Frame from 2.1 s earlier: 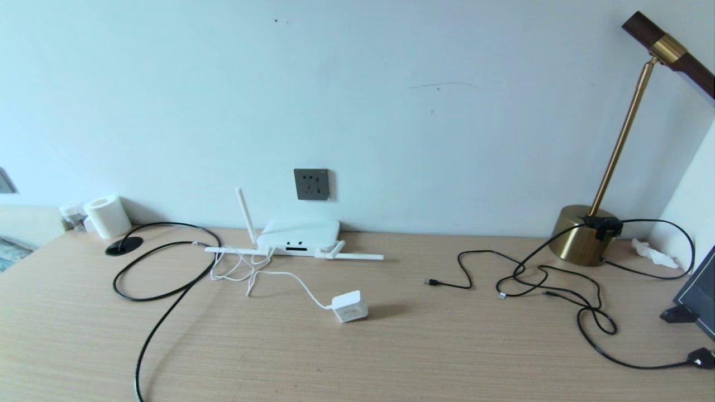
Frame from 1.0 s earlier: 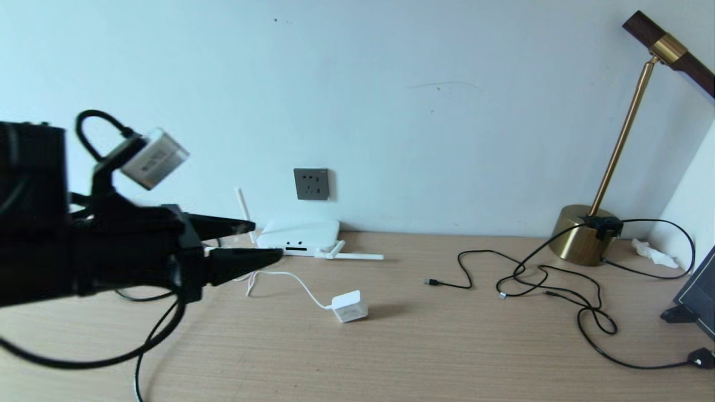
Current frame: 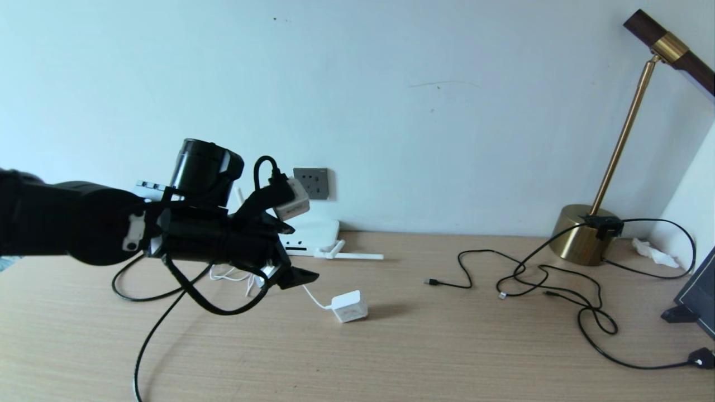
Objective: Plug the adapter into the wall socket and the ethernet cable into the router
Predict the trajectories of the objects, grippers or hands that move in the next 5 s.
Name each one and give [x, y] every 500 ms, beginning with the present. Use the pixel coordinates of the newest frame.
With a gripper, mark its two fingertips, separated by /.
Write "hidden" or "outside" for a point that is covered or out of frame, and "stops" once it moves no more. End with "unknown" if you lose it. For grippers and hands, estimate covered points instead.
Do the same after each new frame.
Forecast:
robot's left gripper: [294, 227]/[319, 272] [301, 227]/[322, 278] [302, 226]/[319, 280] [319, 227]/[330, 282] [349, 246]/[354, 303] [377, 238]/[383, 294] [373, 262]/[377, 319] [365, 272]/[370, 327] [356, 284]/[360, 340] [347, 294]/[348, 354] [343, 292]/[344, 354]

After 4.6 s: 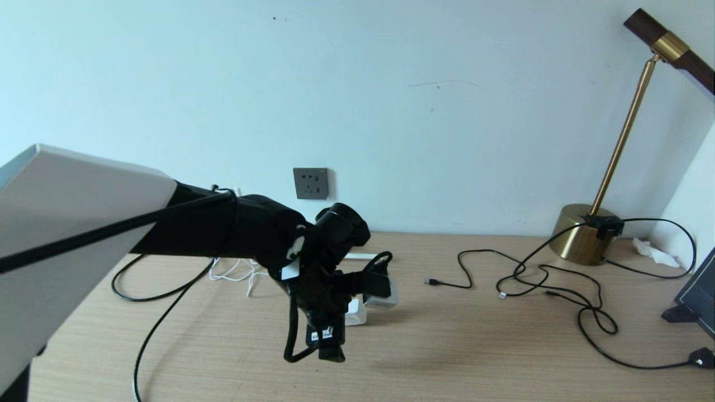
robot's left gripper: [346, 293]/[347, 354] [341, 293]/[341, 356] [328, 294]/[326, 359] [310, 294]/[306, 362] [307, 288]/[302, 356] [332, 265]/[331, 325] [353, 264]/[352, 318] [352, 271]/[352, 323] [352, 273]/[352, 324] [352, 275]/[350, 327] [349, 279]/[346, 332]

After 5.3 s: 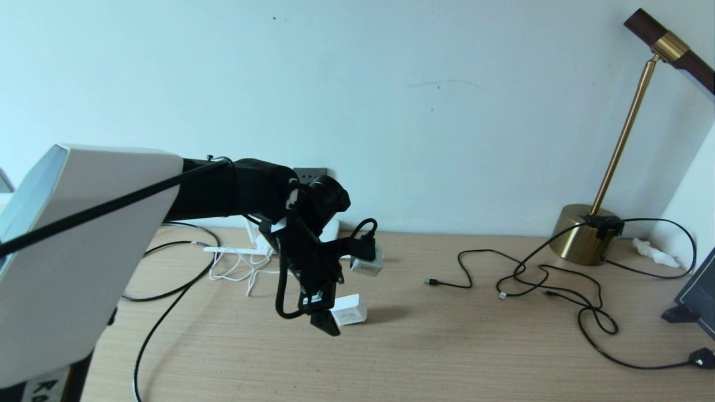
robot's left gripper: [348, 278]/[345, 331] [342, 276]/[339, 330] [342, 275]/[338, 329] [344, 272]/[341, 325] [346, 277]/[342, 329] [345, 288]/[342, 315] [343, 300]/[343, 301] [342, 301]/[342, 302] [341, 294]/[340, 309] [343, 282]/[338, 320] [344, 279]/[339, 326]

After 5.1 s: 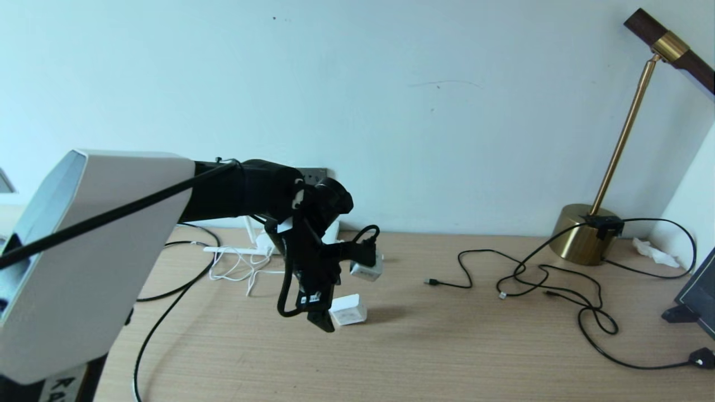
white power adapter: [349, 310] [349, 310] [349, 310] [349, 310] [349, 310] [349, 312] [350, 313] [325, 311] [283, 308] [236, 309] [189, 328]
robot's left gripper: [345, 280]/[339, 328] [346, 283]/[341, 333] [346, 283]/[341, 335] [347, 284]/[342, 335] [348, 286]/[343, 335] [346, 302]/[345, 318] [346, 304]/[345, 316] [345, 303]/[344, 315] [323, 301]/[321, 315] [218, 305]/[216, 322] [174, 333]/[171, 352]

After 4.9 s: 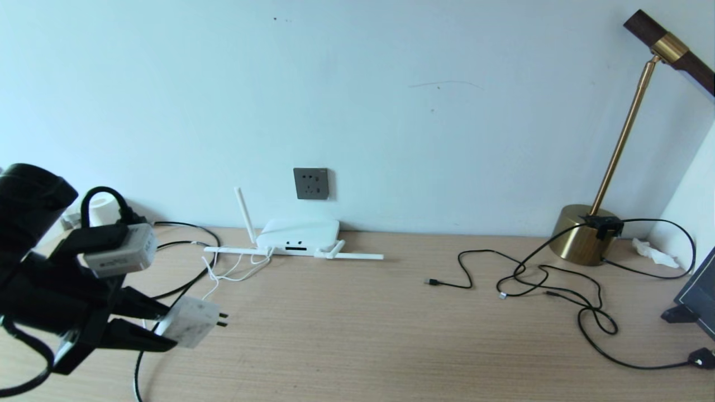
white power adapter: [189, 322] [191, 347] [205, 344] [219, 339] [226, 336] [226, 335] [227, 335] [227, 335] [228, 334] [230, 324] [265, 267]
robot's left gripper: [182, 320]/[179, 338] [174, 347]/[172, 364] [206, 330]/[206, 342] [212, 335]/[212, 345] [213, 326]/[214, 353] [220, 307]/[222, 346] [231, 303]/[231, 350] [232, 302]/[233, 351] [233, 309]/[233, 340] [234, 318]/[234, 331] [264, 266]/[269, 277]

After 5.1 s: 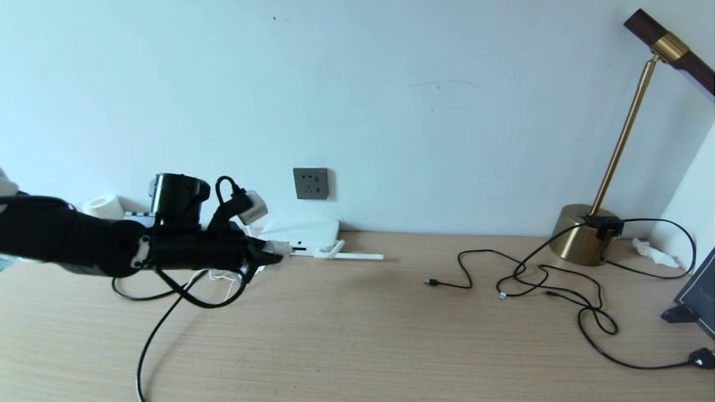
white power adapter: [274, 251] [275, 228] [277, 205] [283, 197] [294, 200] [299, 197] stops
robot's left gripper: [274, 247]/[281, 256] [289, 205]/[300, 206] [277, 191]/[289, 192] [289, 196]/[301, 198] [298, 196]/[309, 198] [302, 193]/[314, 195] [303, 193]/[314, 194] [303, 192]/[314, 193] stops

